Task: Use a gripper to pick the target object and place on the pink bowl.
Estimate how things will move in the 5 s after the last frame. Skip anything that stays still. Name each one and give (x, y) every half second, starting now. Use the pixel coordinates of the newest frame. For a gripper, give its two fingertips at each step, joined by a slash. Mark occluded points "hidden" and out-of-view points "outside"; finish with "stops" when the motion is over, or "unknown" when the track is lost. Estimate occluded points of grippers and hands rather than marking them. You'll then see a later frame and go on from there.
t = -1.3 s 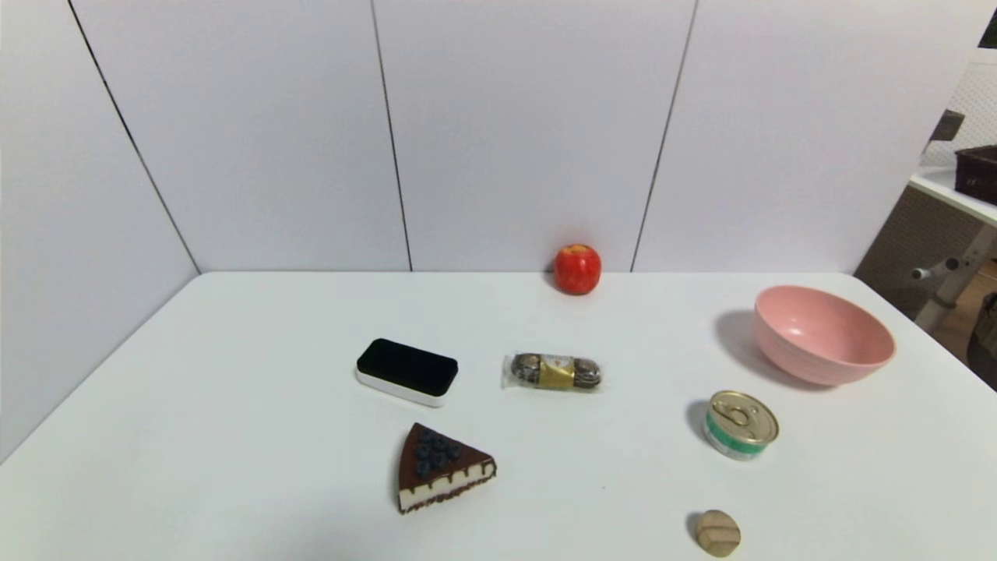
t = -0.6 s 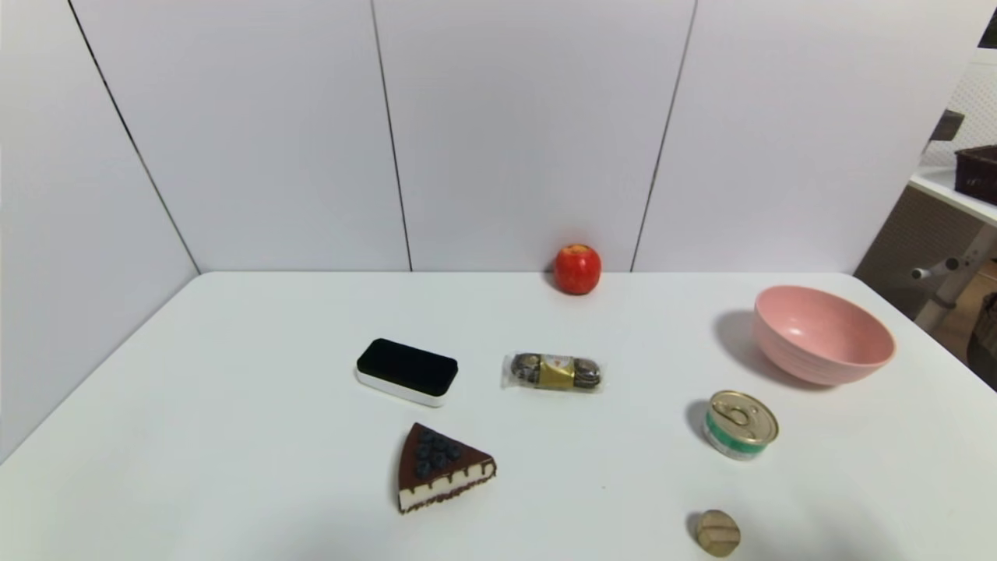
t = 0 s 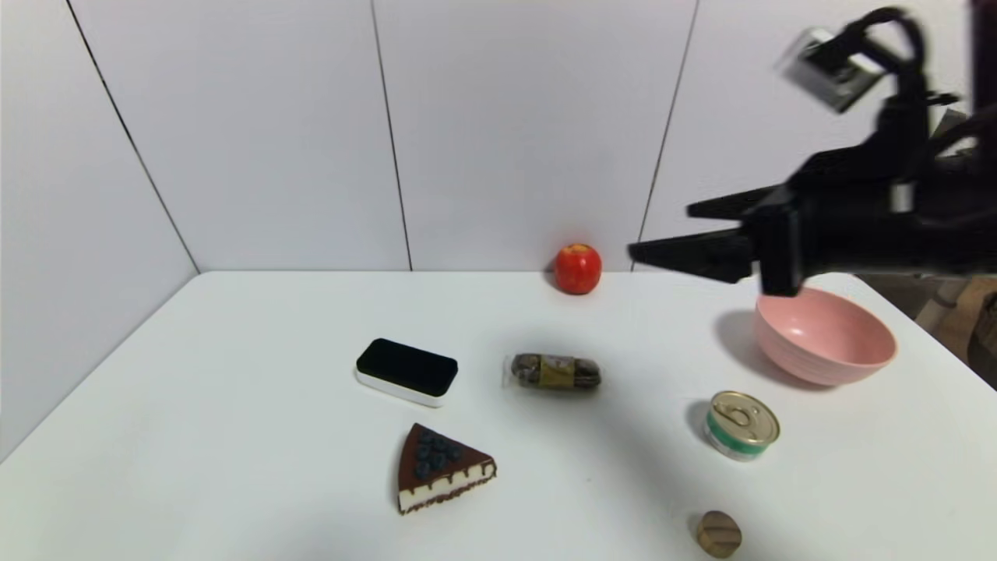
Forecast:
black and white eraser: (407, 372) (407, 372) (407, 372) (407, 372) (407, 372) (408, 370) (415, 356) (429, 316) (477, 288) (616, 292) (756, 296)
black robot gripper: (628, 249)/(685, 210) (439, 353)/(501, 300) (365, 396)/(437, 338) (368, 396)/(441, 339) (369, 395)/(440, 341) (380, 393)/(435, 348) (394, 376)/(430, 343) (406, 336)/(443, 303) (450, 306)/(488, 274) (585, 304)/(622, 274) (720, 302)/(756, 273)

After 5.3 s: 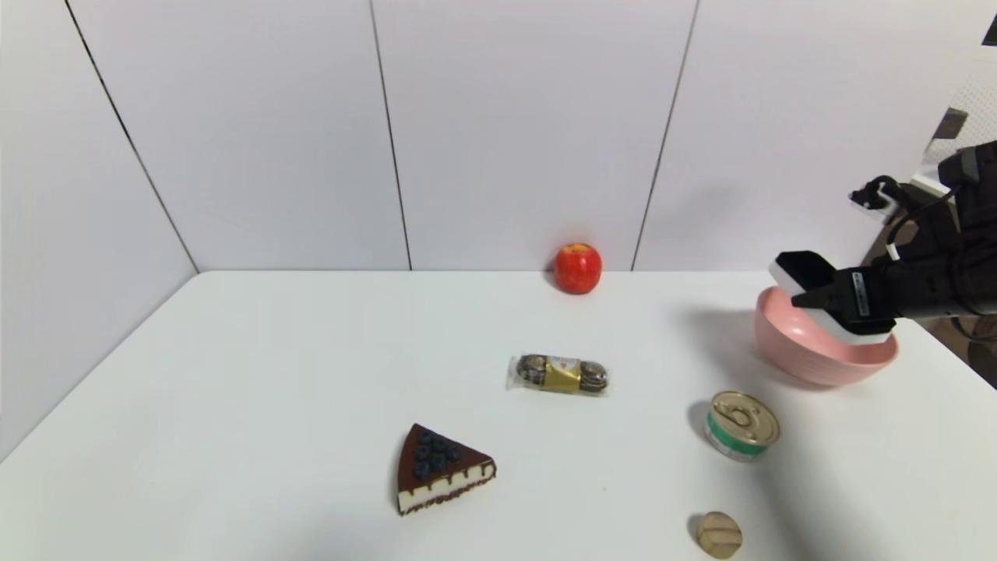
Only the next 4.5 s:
black and white eraser: (830, 298) (817, 308) (819, 317) (820, 317) (811, 320) stops
black robot gripper: (791, 301)/(827, 273) (781, 310)/(816, 283) (783, 319)/(818, 292) (788, 317)/(825, 292) (787, 313)/(832, 294) (794, 300)/(844, 285) (865, 254)/(900, 245) outside outside outside

